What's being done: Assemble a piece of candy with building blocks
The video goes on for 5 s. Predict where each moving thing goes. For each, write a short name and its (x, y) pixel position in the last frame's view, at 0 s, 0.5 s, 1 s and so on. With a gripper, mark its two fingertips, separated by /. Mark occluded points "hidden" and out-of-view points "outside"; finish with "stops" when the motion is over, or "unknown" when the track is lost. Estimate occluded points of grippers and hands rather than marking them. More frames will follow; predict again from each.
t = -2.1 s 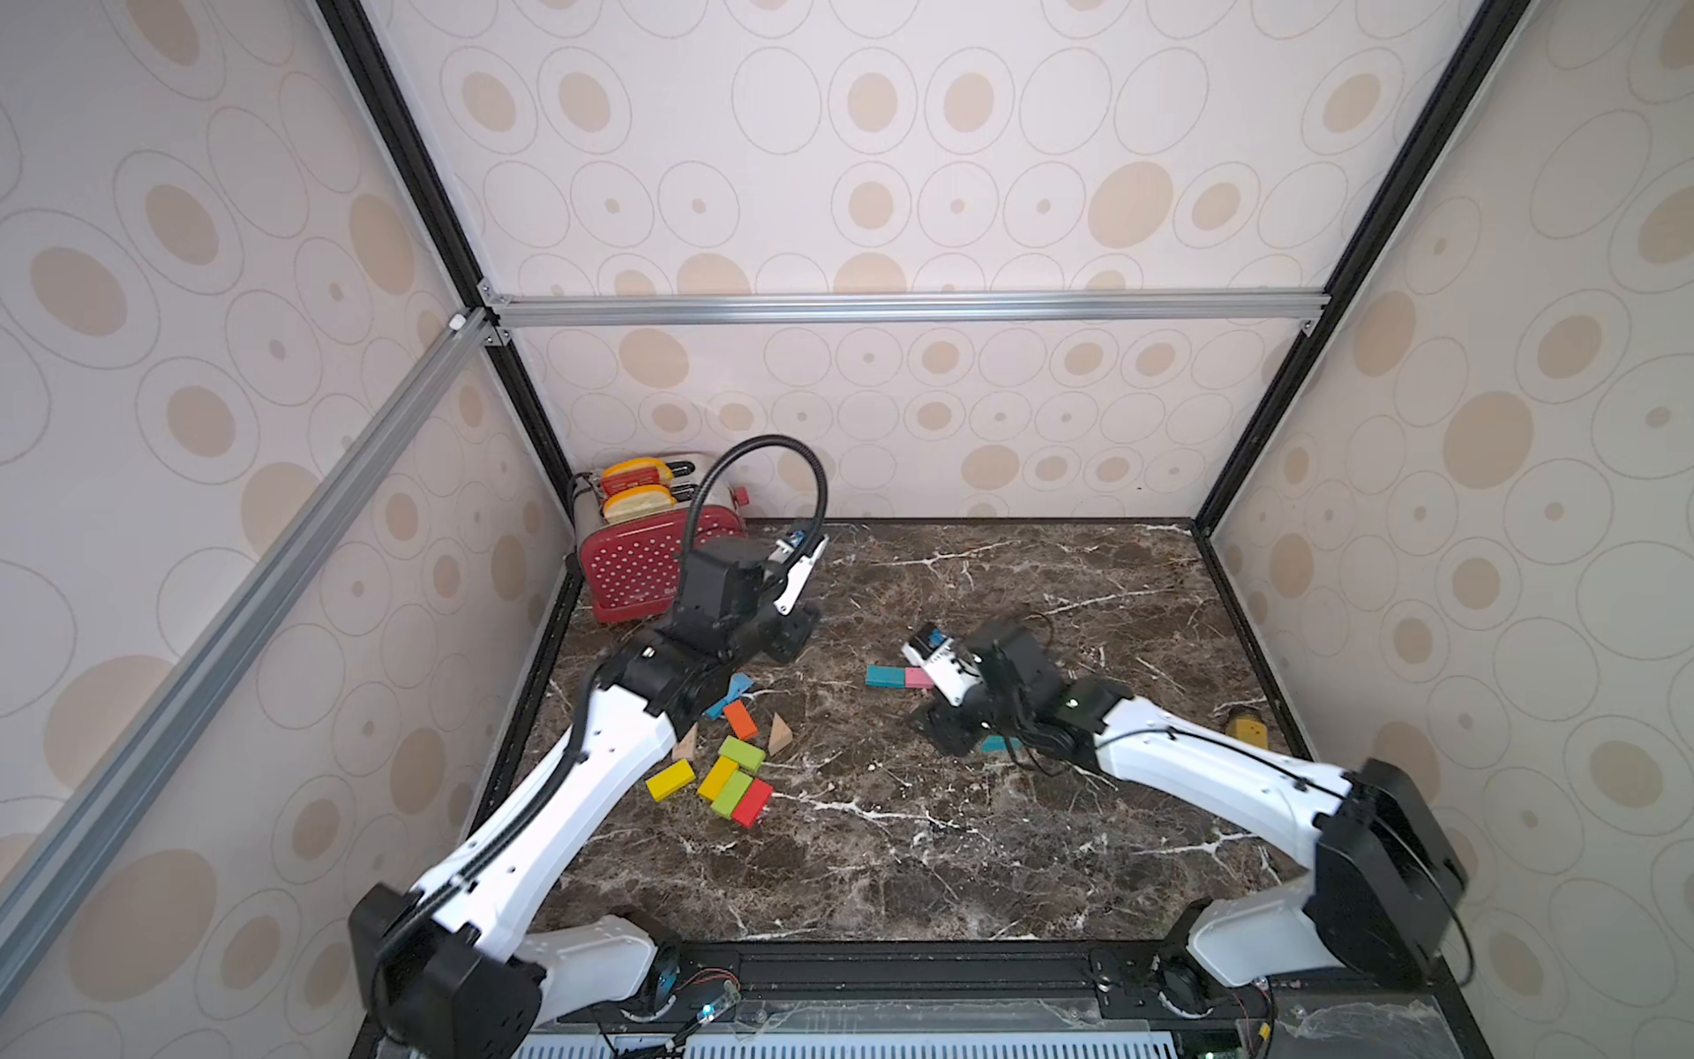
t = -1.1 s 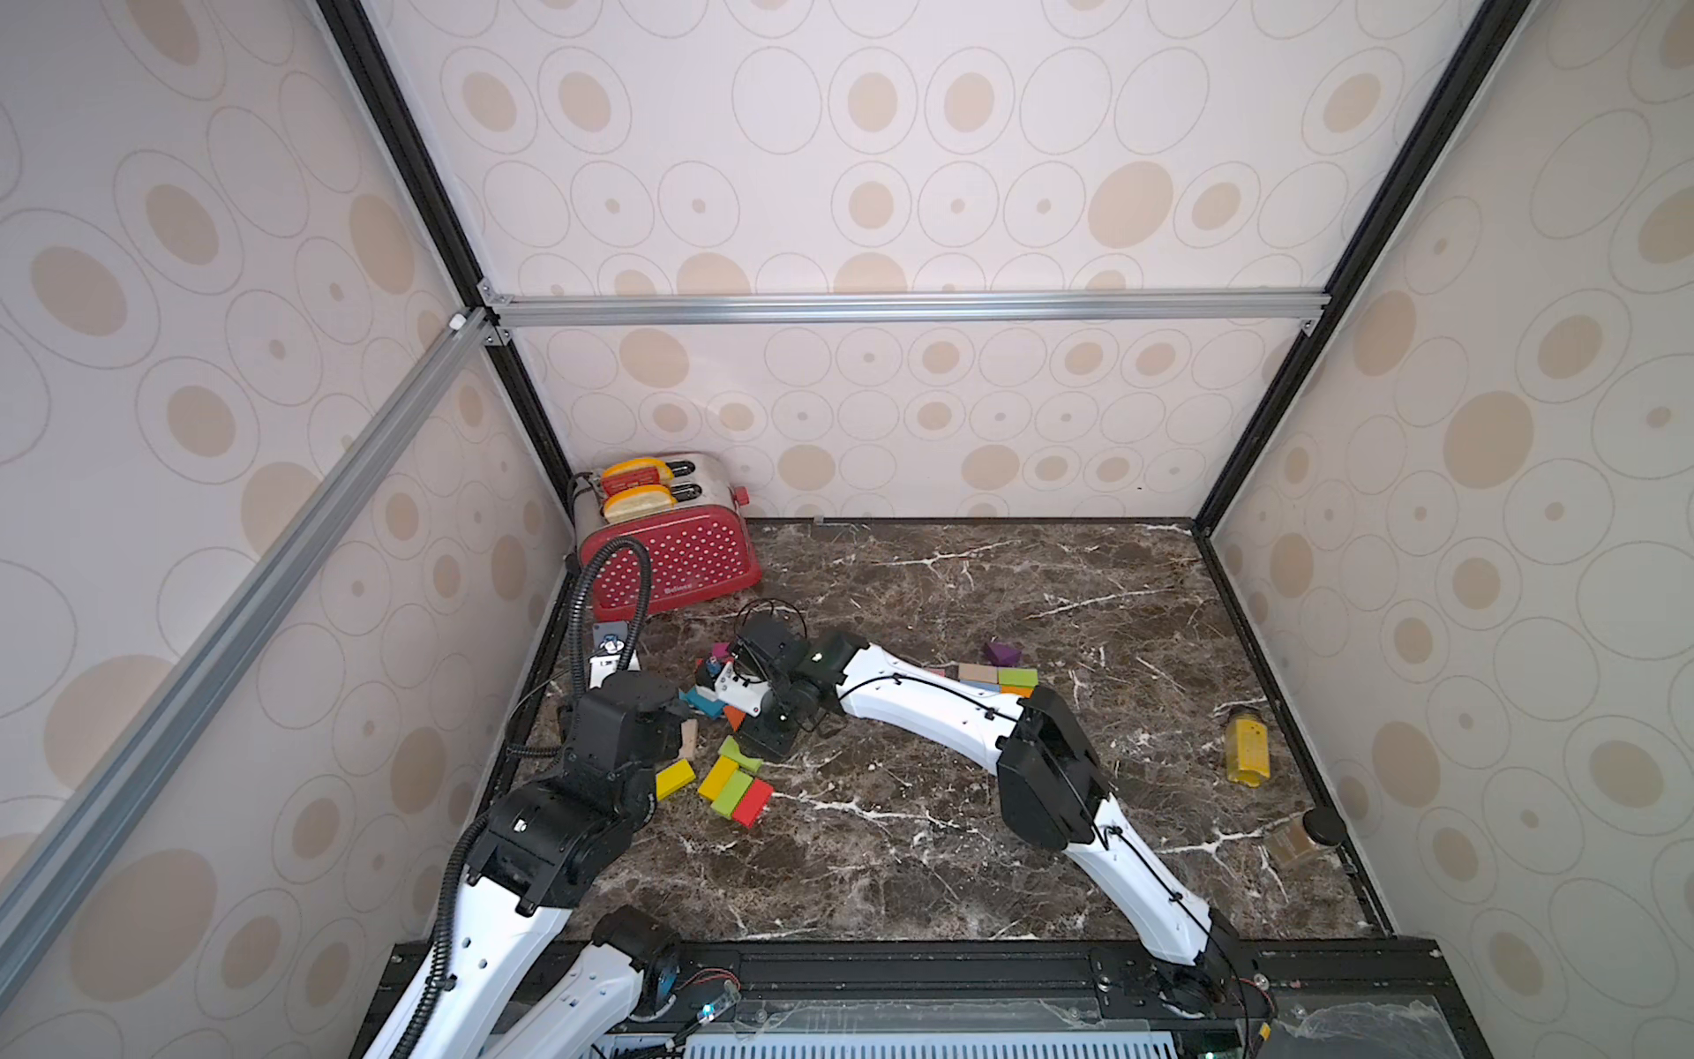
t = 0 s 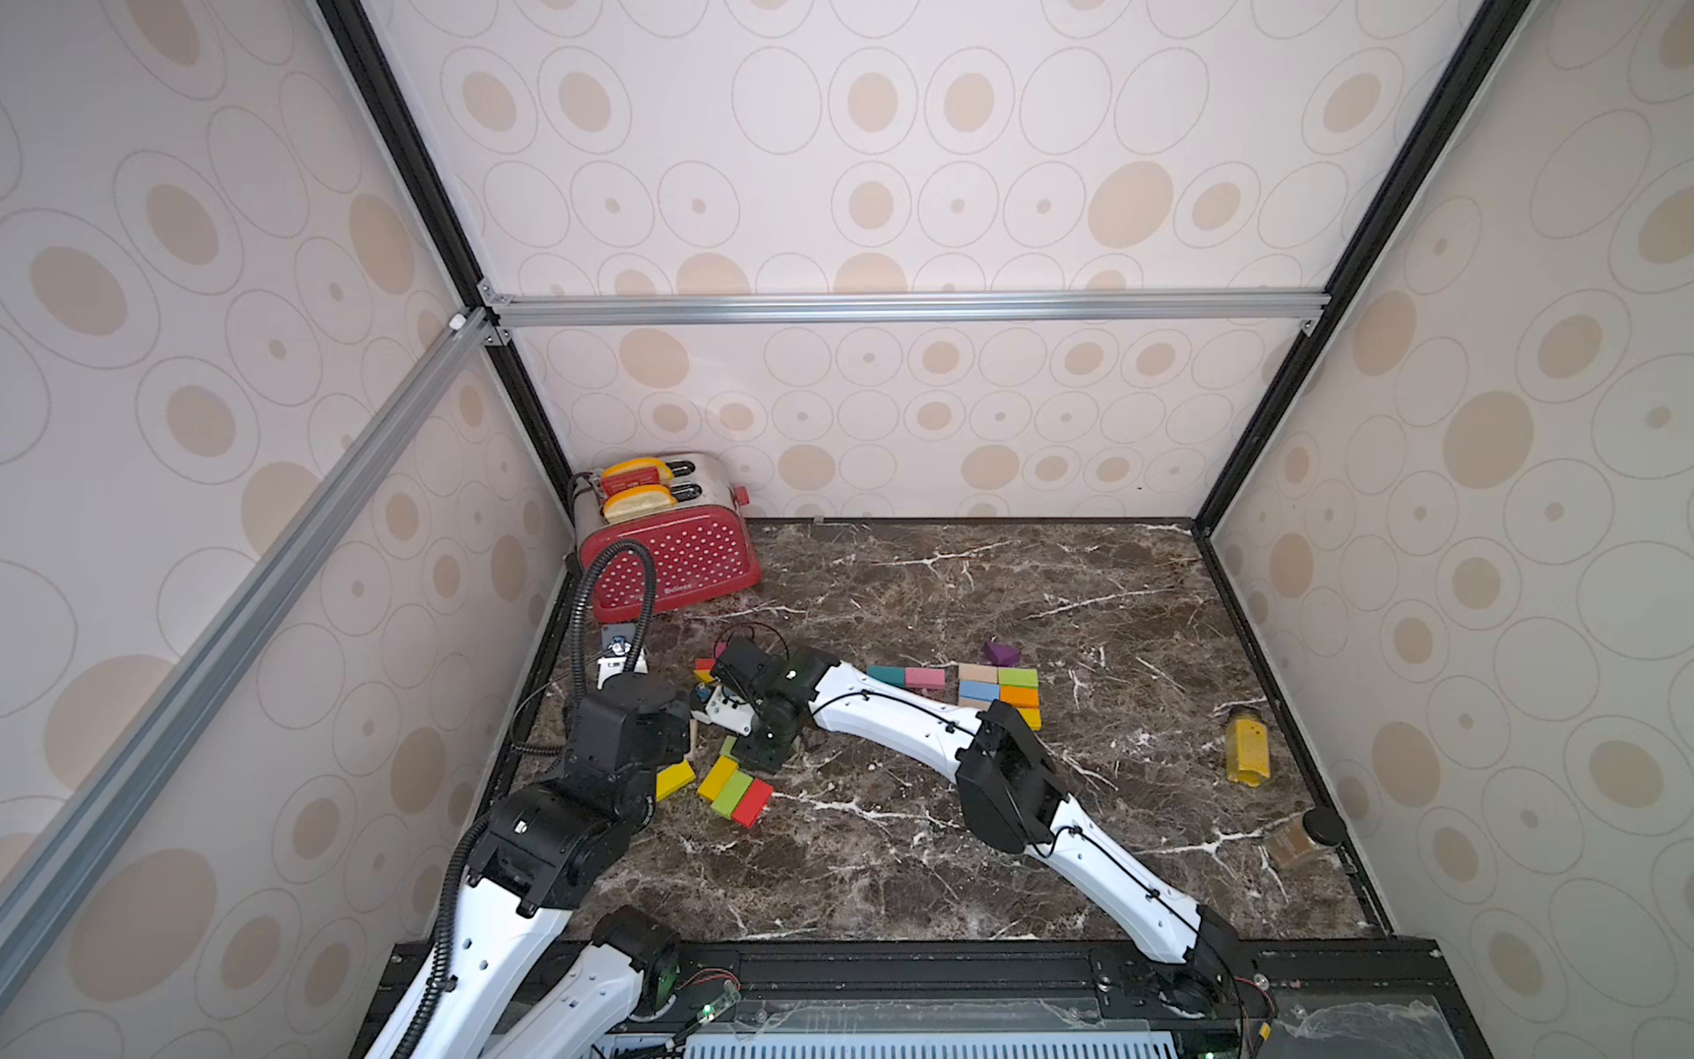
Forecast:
lime green rectangular block: (741, 755) (741, 755) (752, 737) (841, 725) (892, 721) (888, 714) (884, 707) (884, 707) (884, 707) (884, 707) hidden
robot's right gripper: (747, 767)/(761, 744) (743, 762)/(753, 746) (750, 756)/(758, 739) (882, 721)/(891, 704) (895, 731)/(901, 715) (890, 721)/(896, 705) (891, 720)/(897, 703) (891, 723)/(900, 700) (896, 713)/(903, 695) (887, 739)/(892, 729) (890, 736)/(894, 725)

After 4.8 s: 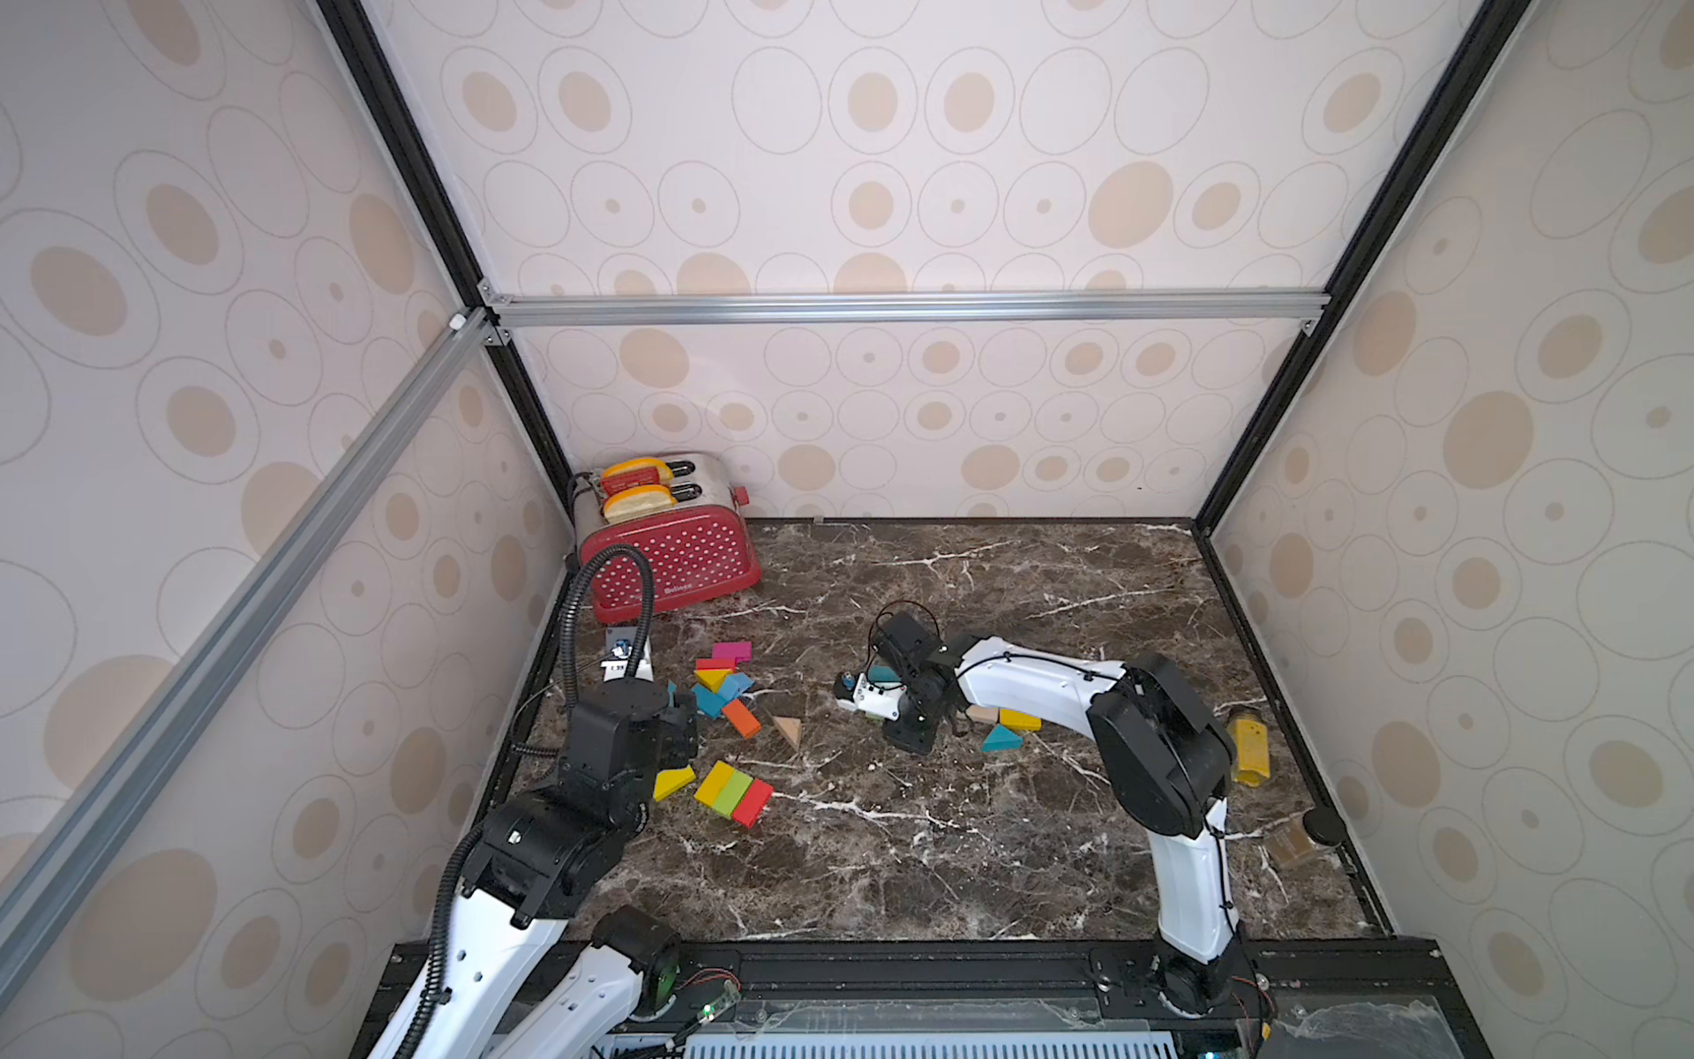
robot's left gripper: (619, 695)/(683, 689) (619, 695)/(683, 689) (620, 695)/(684, 689) (620, 695)/(684, 689) (620, 695)/(685, 689) (621, 695)/(686, 689) (622, 696)/(688, 689) (737, 693)/(776, 690) (717, 730)/(758, 719) (722, 723)/(758, 709) (734, 716)/(757, 706)
robot's right gripper: (893, 743)/(897, 733) (888, 733)/(893, 722) (882, 730)/(890, 714) (904, 731)/(924, 707) (897, 727)/(920, 710) (889, 720)/(907, 711) (889, 716)/(908, 708) (922, 700)/(944, 692) (931, 714)/(953, 704) stops

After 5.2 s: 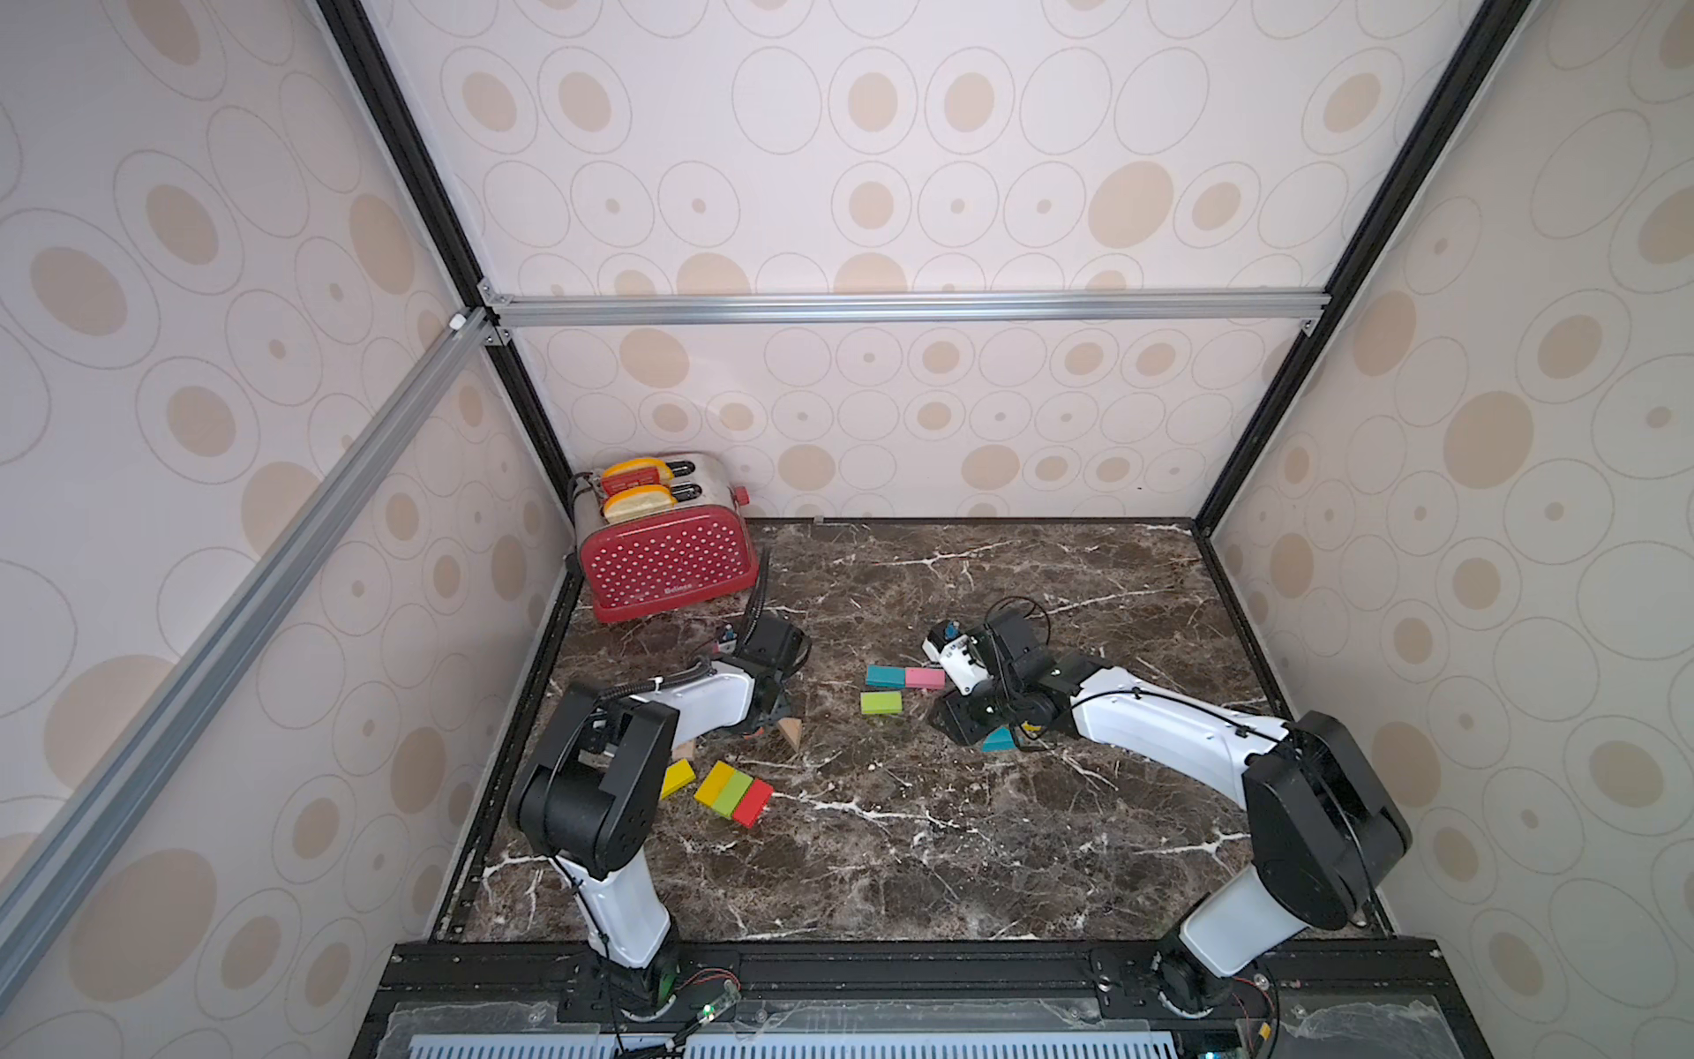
robot's left gripper: (738, 714)/(755, 707) (767, 647)/(786, 645) (891, 655)/(906, 667) (930, 695)/(938, 711) (936, 706)/(941, 723) (937, 701)/(944, 728) (890, 653)/(914, 682) (836, 718)/(857, 728) (851, 727)/(862, 731) (864, 718)/(871, 721) (871, 715)/(878, 719)
robot's right gripper: (931, 720)/(953, 710) (943, 707)/(966, 697) (1048, 711)/(1074, 712) (1055, 715)/(1082, 716) (1056, 717)/(1083, 718) (1053, 718)/(1080, 719) (1018, 719)/(1045, 716) (950, 725)/(972, 715) (933, 727)/(940, 723) (924, 729)/(929, 727) (920, 724)/(926, 722)

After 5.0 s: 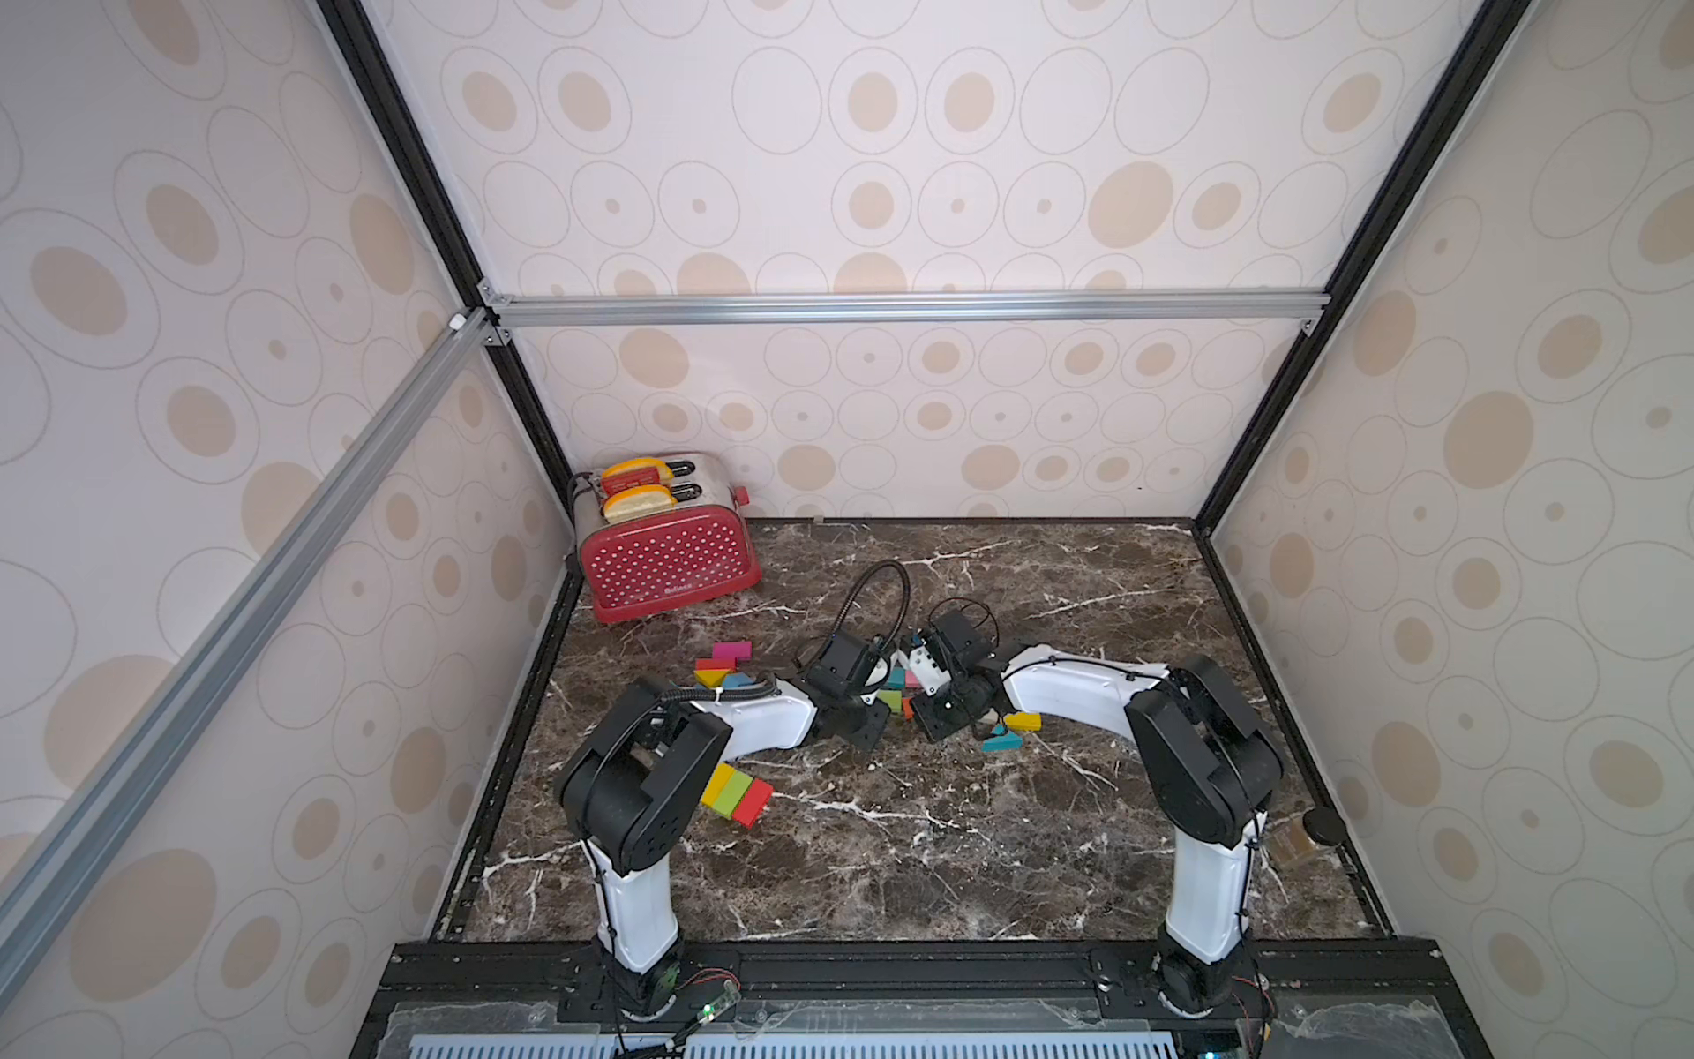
robot's left gripper: (871, 715)/(878, 719) (878, 713)/(886, 717) (884, 711)/(892, 715) (854, 679)/(869, 683) (653, 689)/(704, 677) (610, 722)/(679, 704) (605, 724)/(678, 705) (607, 724)/(679, 706) (616, 725)/(688, 708) (626, 724)/(697, 709) (630, 723)/(700, 709)
robot's right gripper: (920, 724)/(926, 722) (919, 721)/(925, 719) (919, 718)/(925, 716) (913, 708)/(927, 705) (779, 754)/(802, 729) (744, 833)/(772, 781) (735, 822)/(763, 777) (761, 822)/(785, 788) (853, 774)/(886, 752) (910, 724)/(947, 717) (907, 729)/(948, 725)

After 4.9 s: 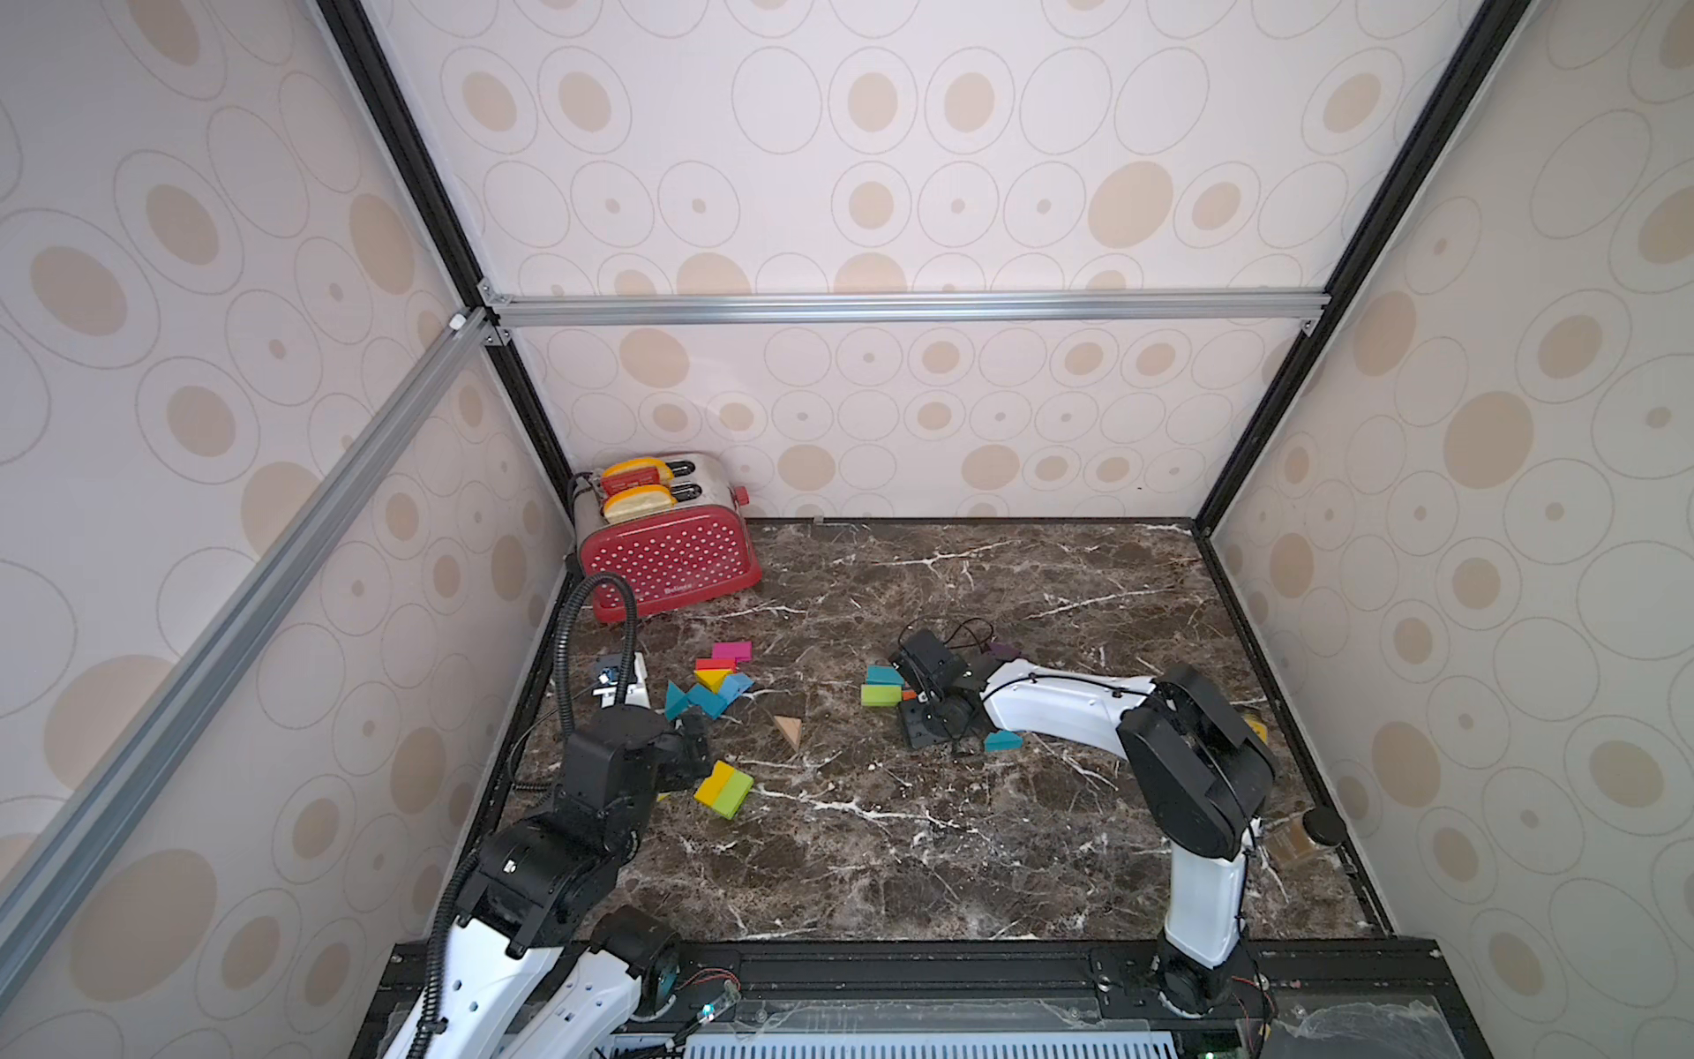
robot's left gripper: (629, 723)/(699, 709) (631, 723)/(702, 710) (630, 723)/(701, 710) (630, 723)/(700, 710) (631, 723)/(702, 710) (631, 723)/(703, 710) (633, 723)/(704, 710) (660, 726)/(723, 715) (699, 786)/(761, 753) (675, 798)/(723, 749) (700, 821)/(741, 777)
robot's right gripper: (909, 728)/(947, 724) (905, 723)/(950, 717) (933, 757)/(948, 754) (918, 753)/(934, 751) (916, 741)/(932, 739) (911, 735)/(928, 734) (910, 730)/(928, 730) (909, 723)/(933, 722) (923, 736)/(956, 726) stops

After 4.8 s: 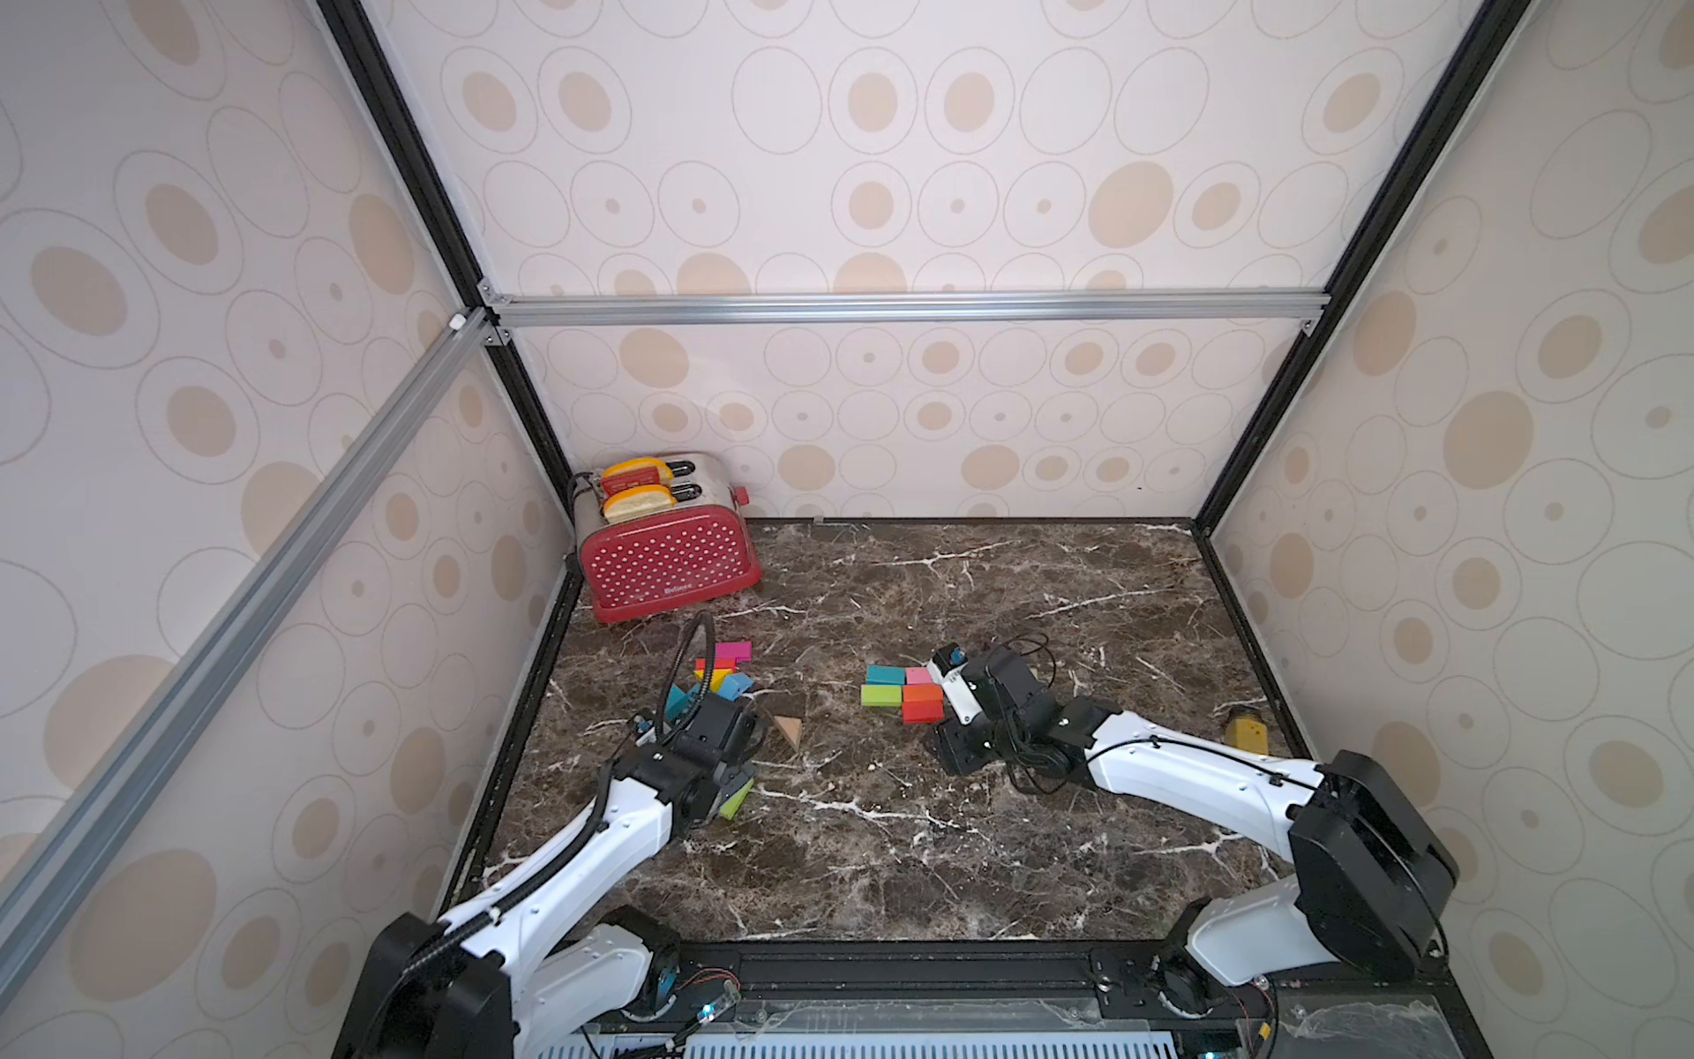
lime green rectangular block: (733, 792) hidden hidden hidden hidden hidden hidden hidden hidden hidden (879, 712)
robot's left gripper: (681, 812)/(727, 764) (713, 817)/(756, 769) (718, 815)/(758, 769) (721, 806)/(751, 774) (736, 789)/(775, 768) (823, 734)/(862, 732) (847, 727)/(886, 729) (848, 716)/(899, 721) (838, 756)/(866, 764) (851, 742)/(866, 747) (846, 733)/(869, 742)
robot's right gripper: (926, 739)/(958, 728) (931, 745)/(963, 733) (930, 747)/(961, 735) (930, 750)/(961, 738) (952, 740)/(983, 732) (987, 740)/(1019, 737) stops

